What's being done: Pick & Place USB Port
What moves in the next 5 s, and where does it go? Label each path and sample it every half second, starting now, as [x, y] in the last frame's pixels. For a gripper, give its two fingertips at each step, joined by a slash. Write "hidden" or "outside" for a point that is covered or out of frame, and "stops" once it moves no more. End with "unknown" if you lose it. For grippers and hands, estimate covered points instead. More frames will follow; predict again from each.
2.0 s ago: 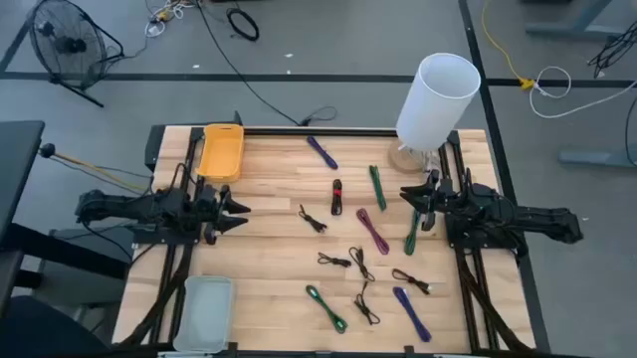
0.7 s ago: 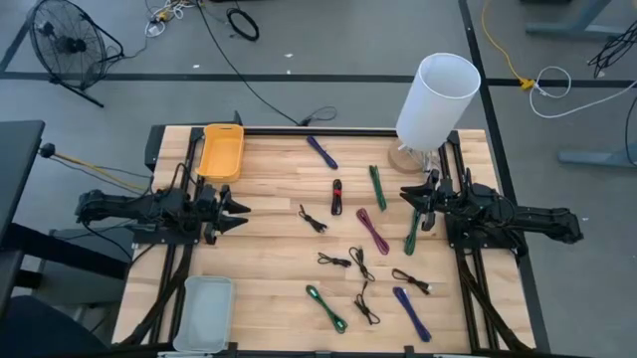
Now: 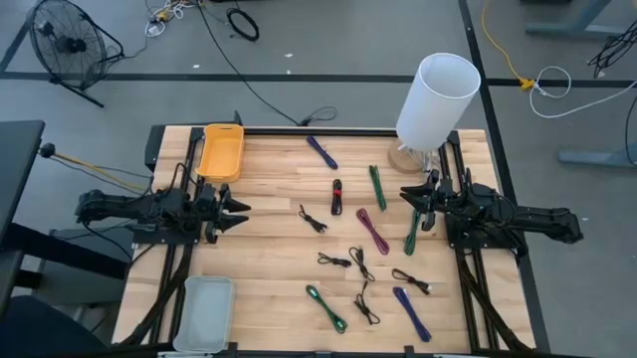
robot's left gripper: [251, 209]/[249, 219] [251, 206]/[249, 216] [250, 196]/[250, 206] stops
robot's right gripper: [399, 194]/[400, 189] [402, 187]/[403, 182] [412, 171]/[413, 166] [370, 148]/[372, 143] [335, 139]/[338, 135] [327, 148]/[330, 144] [326, 159]/[335, 148] [327, 165]/[335, 154] [332, 165]/[338, 155] [338, 161]/[338, 161] [330, 155]/[330, 155]

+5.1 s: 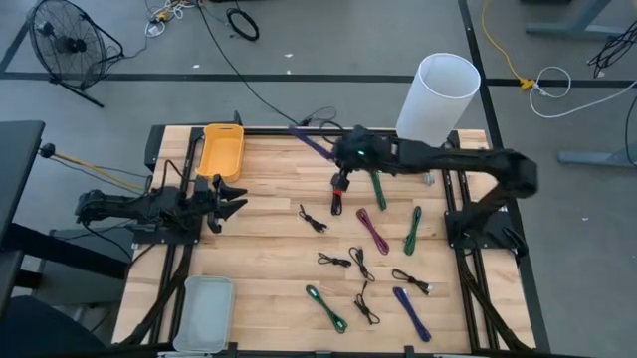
blue coiled cable: [314, 145] [296, 185] [294, 184] [282, 176] [267, 165] [244, 153] [211, 139] [216, 137] [218, 142] [220, 147] [220, 151]
robot's left gripper: [248, 192]/[248, 201] [243, 186]/[242, 196] [270, 177]/[270, 191] [301, 180]/[301, 193] [298, 181]/[298, 183] [245, 142]/[247, 143] [219, 136]/[221, 137] [222, 142]/[224, 143] [221, 145]/[223, 145] [219, 148]/[221, 149] [214, 148]/[224, 152]
robot's right gripper: [329, 158]/[329, 158] [320, 196]/[320, 196] [317, 195]/[317, 195] [317, 195]/[317, 195] [318, 197]/[318, 194] stops

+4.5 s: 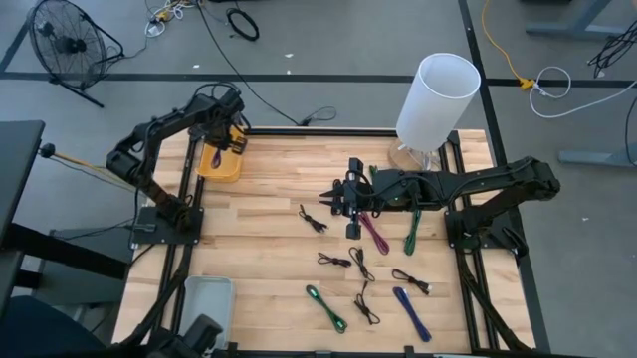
robot's left gripper: [219, 148]/[221, 149] [214, 148]/[224, 152] [219, 143]/[229, 150] [248, 132]/[256, 142] [250, 169]/[249, 183] [277, 198]/[272, 214] [293, 193]/[292, 211] stops
robot's right gripper: [320, 202]/[320, 197] [320, 202]/[320, 197] [320, 202]/[320, 197] [320, 201]/[320, 196] [320, 201]/[320, 196] [320, 201]/[320, 196] [318, 200]/[319, 195] [325, 204]/[326, 199] [364, 180]/[367, 177] [378, 186]/[388, 180] [374, 186]/[385, 181]

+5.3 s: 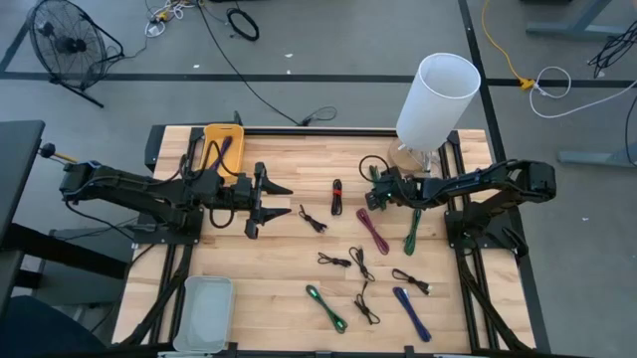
green coiled cable: [377, 187] [375, 188] [363, 188] [342, 177] [330, 202] [319, 205] [308, 207] [301, 207] [299, 203] [298, 199] [275, 183]
robot's left gripper: [293, 193]/[291, 210] [293, 193]/[291, 210] [293, 193]/[291, 210] [293, 193]/[291, 210] [293, 193]/[291, 210] [292, 190]/[290, 207] [298, 194]/[294, 211] [300, 196]/[296, 214] [300, 195]/[296, 213] [298, 189]/[297, 202] [299, 197]/[299, 198]
robot's right gripper: [372, 190]/[383, 185] [373, 192]/[381, 189] [361, 188]/[362, 188] [345, 183]/[345, 182] [329, 215]/[329, 214] [303, 216]/[303, 215] [302, 212]/[302, 211] [302, 203]/[302, 202] stops

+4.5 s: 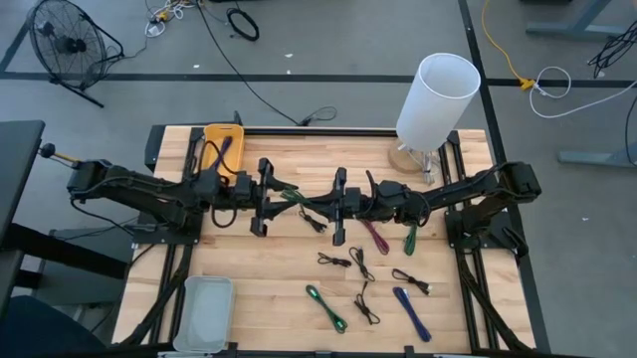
green coiled cable: [298, 199] [275, 183] [252, 168] [230, 152] [226, 152] [223, 151] [222, 152] [224, 154] stops
robot's left gripper: [298, 189]/[297, 202] [299, 197]/[299, 198] [284, 179]/[284, 179] [243, 150]/[243, 150] [226, 133]/[226, 133] [217, 135]/[218, 135] [215, 142]/[216, 142] [218, 144]/[223, 146] [245, 148]/[250, 151] [266, 153]/[267, 158] [274, 201]/[271, 208]

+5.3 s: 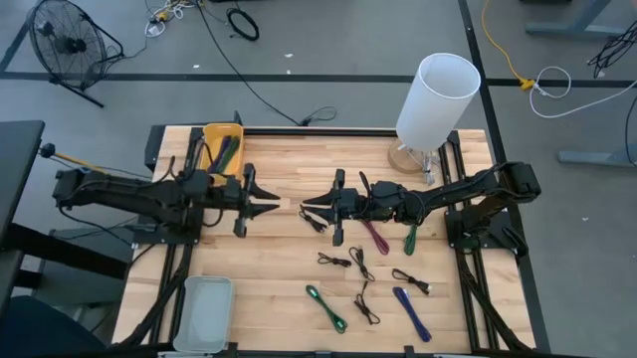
maroon coiled cable: [372, 231] [372, 231] [372, 231] [372, 231] [372, 231] [372, 231] [356, 221] [322, 199] [298, 194] [284, 199] [279, 199]
robot's right gripper: [303, 208]/[303, 203] [313, 210]/[314, 206] [357, 227]/[358, 224] [370, 233]/[375, 225] [370, 237]/[377, 228] [374, 236]/[378, 231] [363, 237]/[363, 237] [323, 199]/[323, 199] [298, 210]/[298, 209] [286, 205]/[286, 204] [282, 204]/[282, 203]

